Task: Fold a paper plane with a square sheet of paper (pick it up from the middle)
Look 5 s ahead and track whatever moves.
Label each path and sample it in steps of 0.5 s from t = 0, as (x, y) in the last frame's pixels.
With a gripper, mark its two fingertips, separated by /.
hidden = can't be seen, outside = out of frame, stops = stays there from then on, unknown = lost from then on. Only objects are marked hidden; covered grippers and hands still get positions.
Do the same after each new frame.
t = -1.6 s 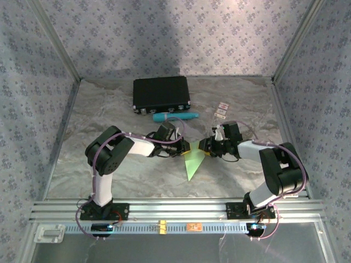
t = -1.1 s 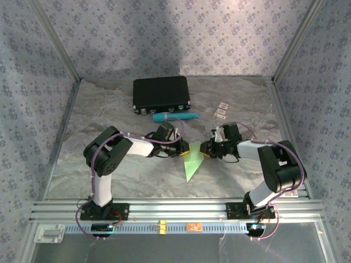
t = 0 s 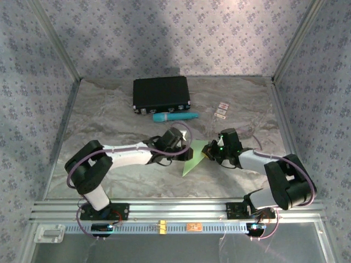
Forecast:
robot's left gripper: (186, 154)/(192, 154) (191, 163)/(197, 167) (187, 163)/(192, 167) (187, 163)/(191, 166) (187, 163)/(192, 166) (188, 163)/(192, 166) (187, 163)/(191, 166) stops

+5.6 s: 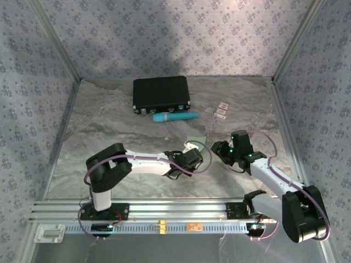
robot's right gripper: (212, 149)/(217, 154) (212, 151)/(217, 156) (207, 151)/(210, 153) (195, 153)/(196, 154) (191, 152)/(192, 153) (193, 153)/(193, 153) (193, 153)/(194, 153) (193, 152)/(194, 153) (193, 151)/(195, 152) (204, 148)/(207, 150) (204, 153)/(206, 154)

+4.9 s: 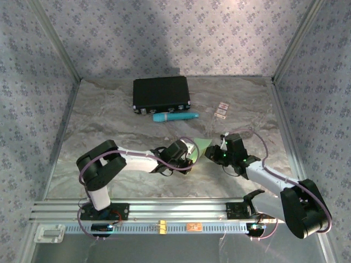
robot's left gripper: (191, 166)/(191, 166) (192, 165)/(192, 166) (193, 165)/(193, 165) (193, 166)/(193, 166) (192, 165)/(192, 165) (192, 167)/(193, 167) (191, 170)/(191, 170) (189, 173)/(189, 173) (188, 176)/(188, 176) (190, 169)/(190, 169) (198, 163)/(198, 163)
robot's right gripper: (205, 152)/(207, 154) (198, 158)/(199, 158) (195, 156)/(196, 156) (196, 154)/(197, 155) stops

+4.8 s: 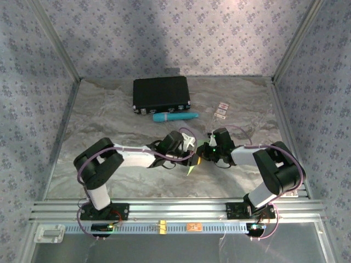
robot's left gripper: (200, 161)/(200, 161) (198, 164)/(198, 164) (196, 165)/(196, 165) (190, 168)/(190, 168) (195, 164)/(196, 164) (197, 170)/(197, 170) (193, 172)/(193, 172) (186, 178)/(187, 178) (193, 164)/(193, 164) stops

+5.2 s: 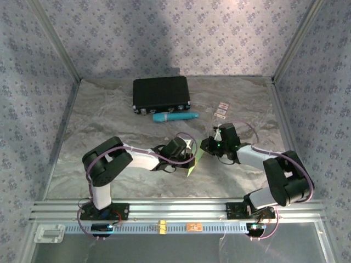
robot's left gripper: (194, 162)/(194, 162) (194, 162)/(194, 162) (194, 162)/(194, 162) (194, 162)/(194, 162) (194, 162)/(194, 162) (192, 163)/(193, 164) (200, 159)/(201, 159) (197, 163)/(198, 163) (194, 165)/(196, 165) (194, 168)/(195, 168) (186, 173)/(188, 173)
robot's right gripper: (200, 146)/(201, 147) (197, 151)/(199, 151) (202, 143)/(203, 144) (208, 138)/(209, 139) (199, 142)/(201, 142) (199, 148)/(200, 148) stops

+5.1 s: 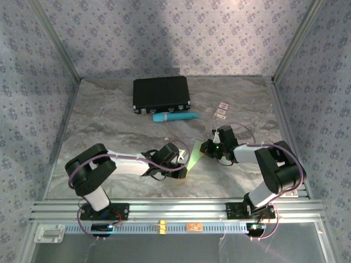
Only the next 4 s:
light green folded paper: (196, 153) (197, 153) (199, 153) (199, 153) (199, 153) (199, 152) (192, 152) (177, 149) (175, 151)
robot's left gripper: (185, 174)/(186, 175) (178, 165)/(180, 166) (184, 156)/(187, 155) (189, 157)/(193, 157) (191, 160)/(196, 160) (194, 161)/(197, 161) (189, 156)/(190, 156) (173, 153)/(173, 153) (171, 156)/(172, 156)
robot's right gripper: (201, 149)/(201, 149) (201, 144)/(203, 145) (206, 152)/(210, 154) (204, 155)/(207, 157) (201, 157)/(204, 159) (200, 158)/(202, 159) (202, 155)/(205, 156) stops

